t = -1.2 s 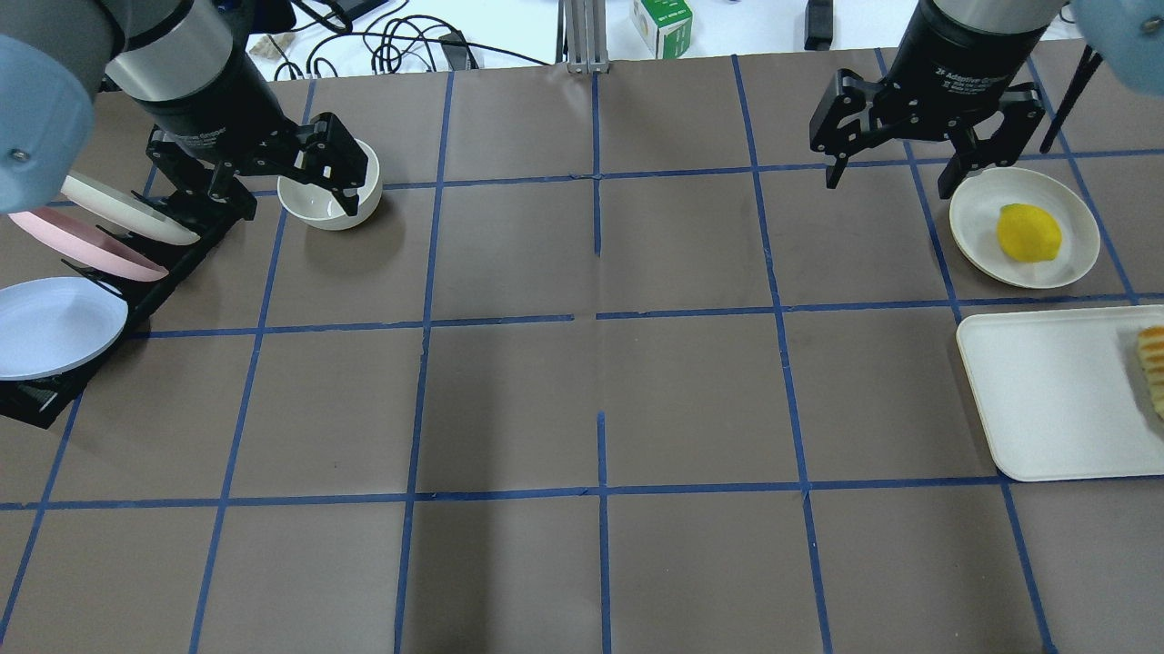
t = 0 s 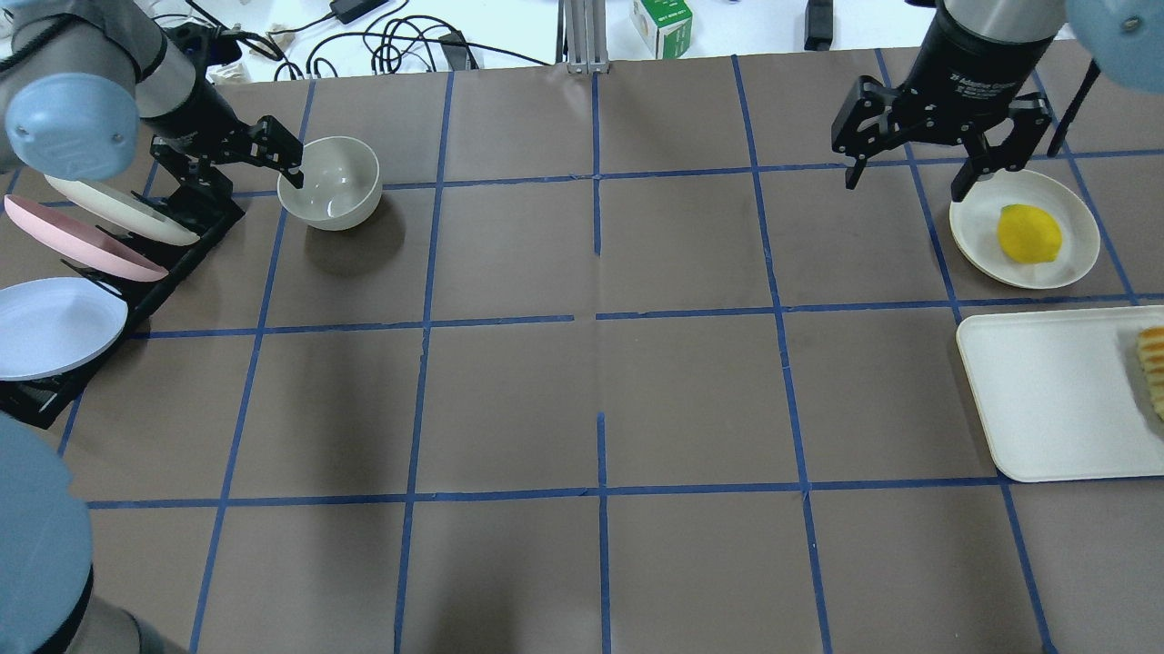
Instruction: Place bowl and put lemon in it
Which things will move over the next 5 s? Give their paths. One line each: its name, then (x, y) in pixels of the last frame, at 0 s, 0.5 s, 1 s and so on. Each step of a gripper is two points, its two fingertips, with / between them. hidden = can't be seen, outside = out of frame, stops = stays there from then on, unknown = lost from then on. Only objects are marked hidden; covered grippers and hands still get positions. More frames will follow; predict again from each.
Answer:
white bowl: (331, 184) (331, 184) (331, 184) (333, 191) (336, 191) (339, 191) (393, 188) (498, 204) (600, 253) (606, 276) (598, 285)
yellow lemon: (1028, 233) (1028, 233) (1028, 233) (1028, 233) (1028, 233) (1030, 233) (1036, 232) (1025, 217) (986, 189) (918, 182) (825, 174)
robot's left gripper: (235, 191)/(300, 183) (267, 208)/(322, 202) (282, 207)/(324, 203) (301, 208)/(306, 208) (300, 203)/(301, 203) (299, 201)/(299, 201) (325, 199)/(325, 199) (478, 224)/(478, 224) (551, 271)/(551, 271) (554, 294)/(554, 294) (537, 291)/(562, 285)
robot's right gripper: (852, 183)/(949, 194) (948, 169)/(1031, 173) (997, 191)/(1065, 184) (1005, 219)/(1064, 207) (1003, 230)/(1060, 217) (1006, 239)/(1045, 231) (1016, 234)/(1053, 227) (1011, 219)/(1052, 214) (956, 189)/(1002, 187) (893, 181)/(942, 181) (795, 176)/(846, 177)

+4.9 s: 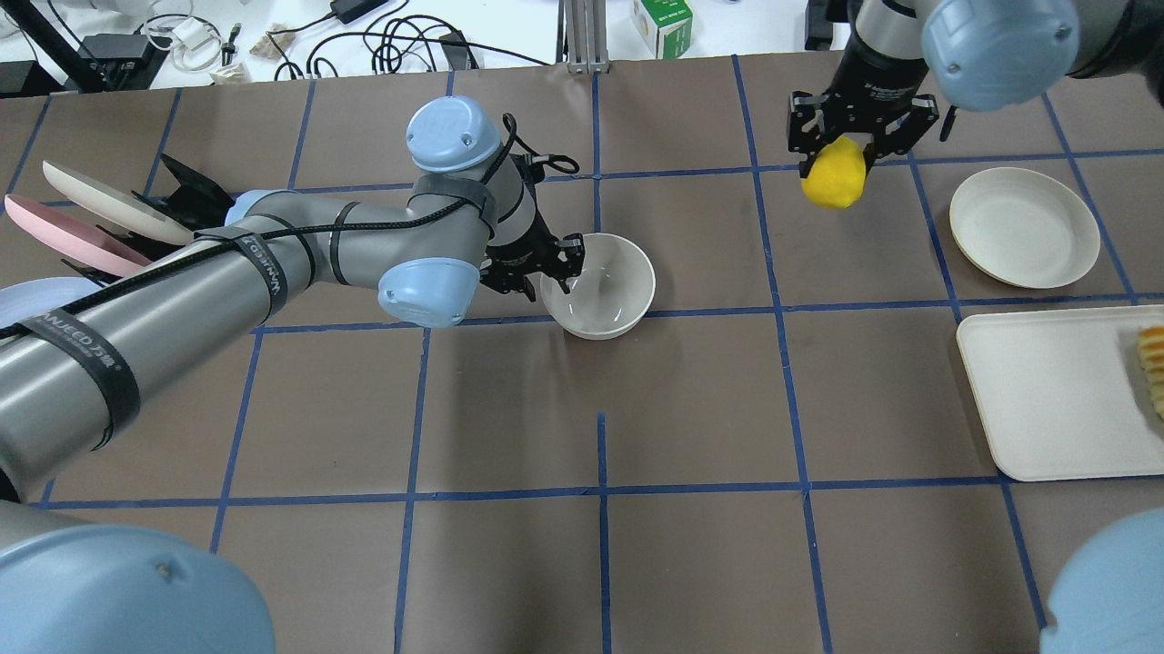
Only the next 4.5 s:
yellow lemon: (835, 173) (737, 187) (667, 216) (620, 252) (603, 284) (599, 296) stops
robot's left gripper: (541, 293)/(560, 289) (482, 254)/(551, 240) (353, 227)/(436, 223) (303, 211)/(392, 205) (295, 208)/(384, 202) stops
robot's right gripper: (805, 174)/(856, 176) (713, 187)/(763, 188) (638, 214)/(685, 216) (591, 252)/(634, 253) (586, 286)/(628, 287) (578, 295)/(618, 297) (574, 297)/(630, 300) (604, 257)/(673, 262) (720, 205)/(805, 214) (787, 202)/(883, 209)

